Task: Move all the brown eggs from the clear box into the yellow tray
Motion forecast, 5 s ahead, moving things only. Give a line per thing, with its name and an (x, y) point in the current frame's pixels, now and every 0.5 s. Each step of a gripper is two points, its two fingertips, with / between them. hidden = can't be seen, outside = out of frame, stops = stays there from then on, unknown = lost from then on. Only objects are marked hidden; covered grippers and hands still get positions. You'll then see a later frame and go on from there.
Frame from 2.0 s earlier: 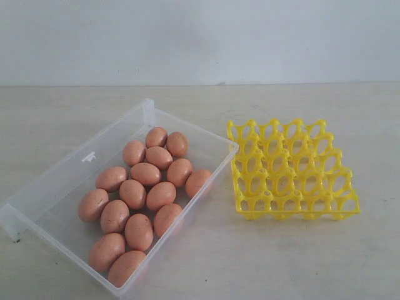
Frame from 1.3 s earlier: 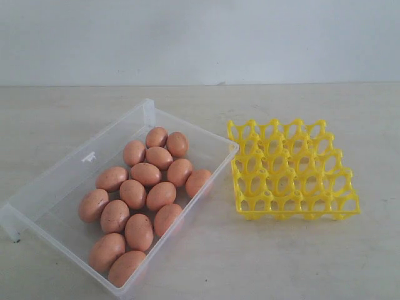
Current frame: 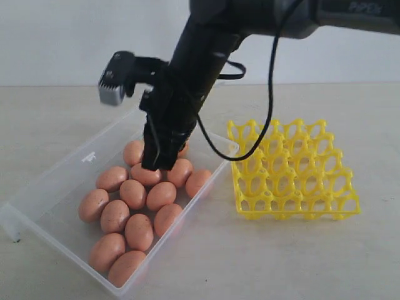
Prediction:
brown egg: (161, 196) (161, 196) (162, 196) (169, 194) (169, 190) (153, 140) (259, 58) (294, 58) (276, 82) (258, 106) (239, 130)
robot's right gripper: (147, 167)/(149, 157) (154, 199)/(152, 168) (159, 201)/(156, 171) (161, 210)/(160, 181) (152, 200)/(163, 179) (130, 143)/(151, 127) (241, 50)/(272, 55) (285, 44)/(293, 50) (225, 104)/(238, 95) (226, 120)/(240, 109) (226, 121)/(241, 108)

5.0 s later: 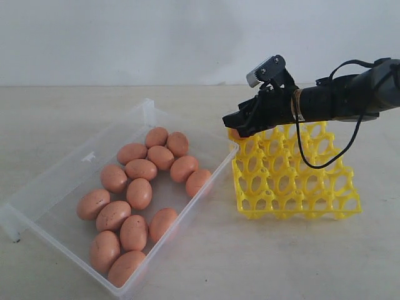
brown egg: (141, 170) (141, 170) (141, 170) (141, 170) (141, 170) (141, 170) hidden hidden (141, 174) (142, 177) (142, 179)
robot's right gripper: (226, 121)/(241, 108) (223, 37)/(236, 35) outside (131, 105)/(131, 105) (126, 184)/(157, 172) (133, 190)/(162, 179) (117, 196)/(146, 191) (123, 201)/(149, 193) (93, 87)/(125, 73) (278, 63)/(300, 65) (277, 84)/(289, 79)

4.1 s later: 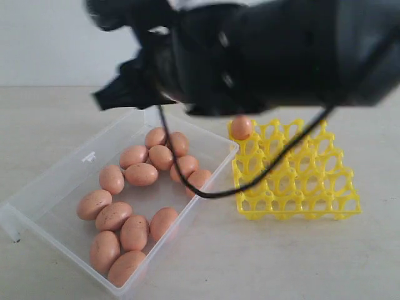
brown egg: hidden hidden hidden (259, 111) (263, 114) (263, 116) (265, 127) (266, 127) (266, 126) (266, 126) hidden
robot's right gripper: (141, 79)/(173, 66) (285, 70)/(301, 74) (266, 88)/(278, 81) (251, 115)/(264, 102) (256, 115)/(270, 104) (255, 116)/(271, 103) (258, 107)/(271, 100) (259, 65)/(259, 65) (378, 118)/(379, 118) (281, 146)/(281, 146) (238, 159)/(238, 159)

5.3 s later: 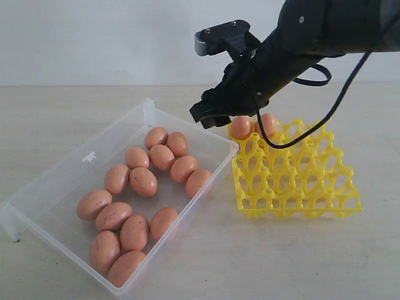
brown egg: (161, 157) (161, 157) (159, 167) hidden hidden hidden (301, 92) (296, 112) (295, 119) (291, 124) (290, 125)
brown egg: (117, 179) (117, 179) (118, 178) (124, 179) (127, 181) (125, 186) (123, 191) (126, 188) (132, 187) (133, 186) (130, 191)
brown egg: (137, 159) (137, 159) (137, 158) (139, 156) (141, 156) (143, 160) (144, 164) stops
brown egg: (143, 182) (143, 182) (141, 186) (153, 181) (160, 178) stops
robot's right gripper: (204, 123)/(231, 110) (137, 152)/(162, 138) (145, 169)/(167, 156) (136, 132)/(158, 120) (161, 117)/(183, 99) (279, 57)/(310, 55) (295, 88)/(311, 78) (288, 109)/(303, 97) (287, 118)/(302, 107) (287, 118)/(302, 106) (286, 107)/(304, 96)

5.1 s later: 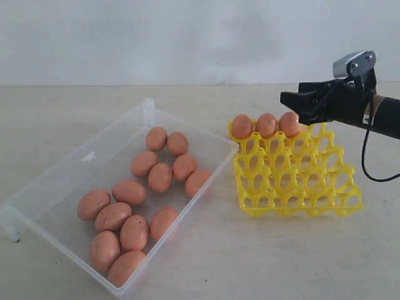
brown egg: (129, 193) (128, 194) (128, 194) (128, 194) (129, 193) (131, 191) (133, 188) (132, 185) (128, 156) (160, 115) (247, 79)
brown egg: (144, 164) (144, 164) (144, 164) hidden hidden hidden (155, 159) (155, 159) (153, 162) (141, 175) (136, 181)
brown egg: (160, 178) (160, 178) (160, 178) (160, 178) (160, 178) (161, 178) (162, 179) (161, 179) (156, 184) (148, 198) (145, 202)
robot's right gripper: (283, 97)/(301, 87) (233, 42)/(233, 42) (200, 97)/(200, 97) (140, 126)/(140, 126) (137, 191)/(147, 163) (122, 184)/(133, 156) (127, 204)/(136, 177) (122, 195)/(134, 172) (101, 161)/(122, 142) (105, 80)/(138, 58) (214, 74)/(231, 64)

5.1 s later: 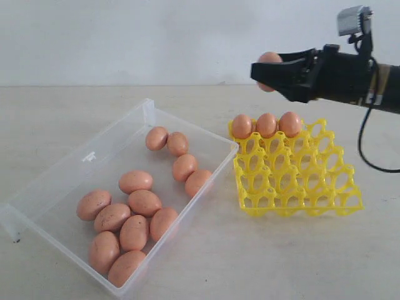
brown egg: (269, 72) (314, 99) (321, 112) (324, 101) (311, 111) (314, 113) (314, 118) (312, 124) (312, 125) (312, 124) hidden
robot's right gripper: (247, 71)/(261, 62) (312, 90)/(331, 81) (306, 112)/(323, 103) (307, 99)/(325, 91) (297, 112)/(316, 104) (300, 113)/(319, 106) (300, 113)/(319, 108) (298, 114)/(321, 107) (289, 11)/(305, 11) (150, 49)/(150, 49) (181, 100)/(181, 100)

